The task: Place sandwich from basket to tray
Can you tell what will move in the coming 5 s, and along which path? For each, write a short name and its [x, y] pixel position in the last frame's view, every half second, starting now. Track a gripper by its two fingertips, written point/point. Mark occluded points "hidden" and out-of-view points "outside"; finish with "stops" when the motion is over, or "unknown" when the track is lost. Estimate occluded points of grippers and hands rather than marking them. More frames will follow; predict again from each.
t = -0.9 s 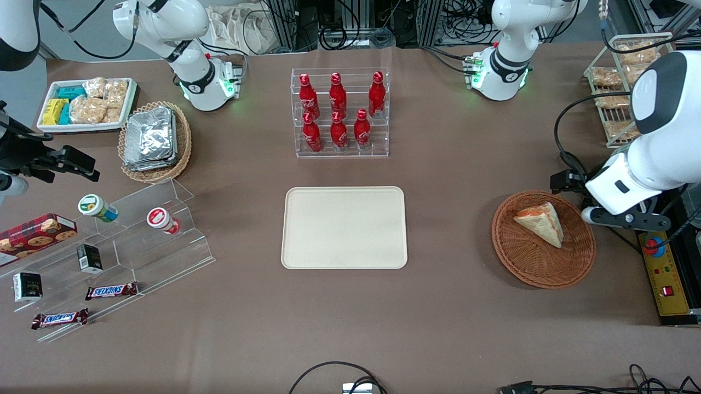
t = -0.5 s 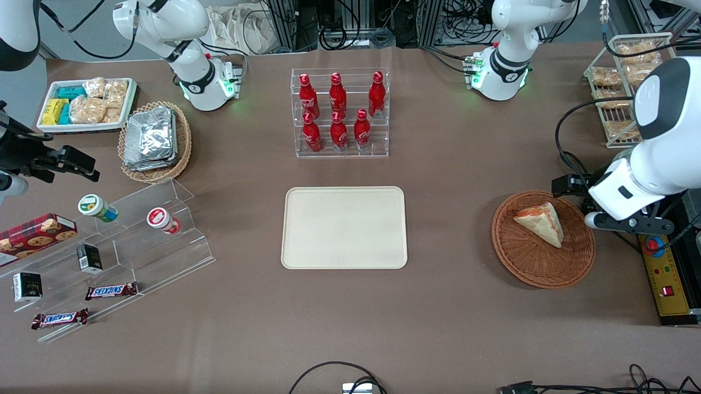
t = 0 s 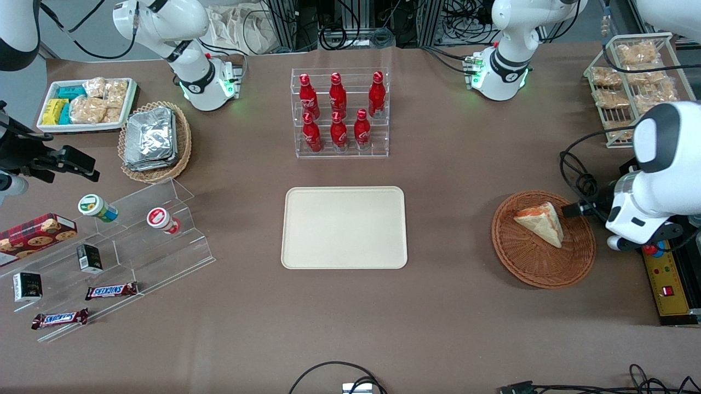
triangular sandwich: [541, 223] [541, 223] [541, 223] [541, 224] [541, 225] [539, 228] [522, 227] [467, 229] [393, 231] hidden hidden
gripper: [565, 210]/[600, 199] [546, 221]/[566, 200] [541, 219]/[558, 196] [535, 225]/[550, 202] [535, 228]/[545, 208] [545, 226]/[549, 218] [547, 220]/[552, 215] [451, 210]/[458, 208] [394, 218]/[400, 218] [390, 224]/[397, 224] [384, 227]/[407, 225]

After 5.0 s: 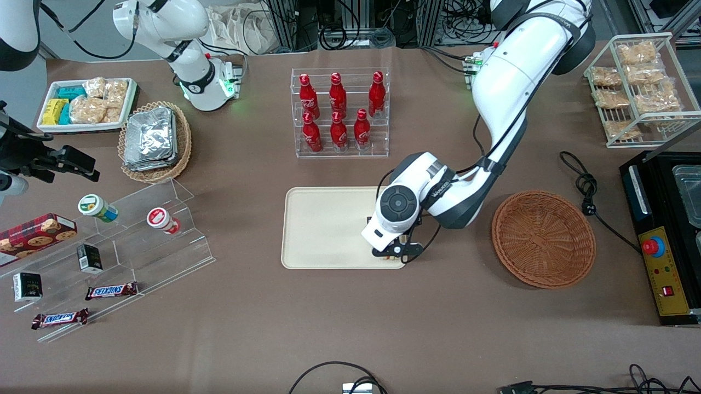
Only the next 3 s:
gripper: [384, 227]/[405, 225] [425, 219]/[458, 213] [440, 200]/[473, 195] [498, 180]/[535, 179] [539, 176]/[579, 177] [542, 177]/[582, 178] [553, 178]/[593, 178]

